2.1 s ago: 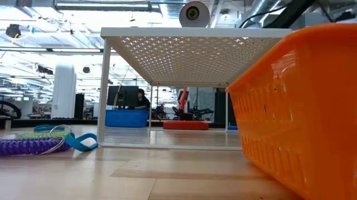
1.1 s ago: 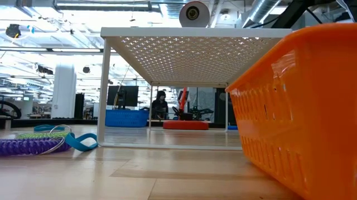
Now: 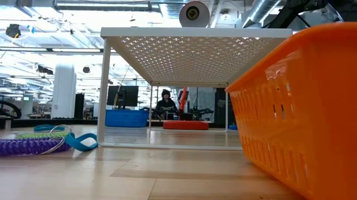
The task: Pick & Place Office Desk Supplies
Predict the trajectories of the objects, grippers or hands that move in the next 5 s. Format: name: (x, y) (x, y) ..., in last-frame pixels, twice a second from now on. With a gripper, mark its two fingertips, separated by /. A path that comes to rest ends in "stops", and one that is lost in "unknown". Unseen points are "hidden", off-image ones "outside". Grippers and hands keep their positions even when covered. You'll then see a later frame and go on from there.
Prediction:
blue coil keychain: (242, 127) hidden hidden hidden (268, 15) hidden (351, 18) hidden hidden hidden hidden
robot's right gripper: (239, 129)/(240, 129) (237, 116)/(237, 116) (242, 80)/(242, 80) (238, 46)/(238, 46) (296, 10)/(296, 11) outside outside outside outside outside outside

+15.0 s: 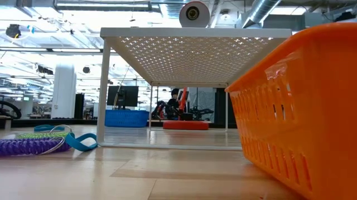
robot's left gripper: outside outside outside outside outside (21, 43)/(10, 41) (47, 99)/(40, 99) (65, 106)/(52, 103) (66, 135)/(51, 134) (68, 133)/(63, 133) (65, 126)/(65, 126)

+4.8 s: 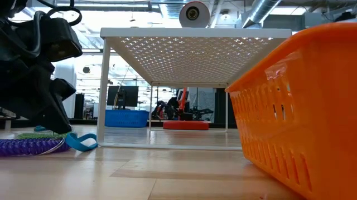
green coil keychain: (45, 136) hidden hidden hidden hidden hidden (330, 8) hidden hidden hidden hidden
robot's left gripper: (67, 131)/(67, 131) (58, 89)/(58, 89) (11, 34)/(11, 34) outside outside outside outside outside outside outside (39, 108)/(30, 111)

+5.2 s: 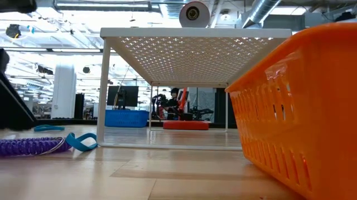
purple coil keychain: (32, 147) (36, 143) (31, 145) (27, 145) (23, 143) (21, 141) hidden hidden hidden hidden hidden
teal rubber band: (75, 142) (78, 142) (74, 140) (70, 139) (68, 139) (64, 139) (61, 142) (57, 144) stops
robot's left gripper: (36, 121)/(30, 121) (53, 131)/(50, 120) (43, 135)/(37, 129) (44, 131)/(40, 127) (41, 147)/(40, 146) outside outside outside outside outside outside

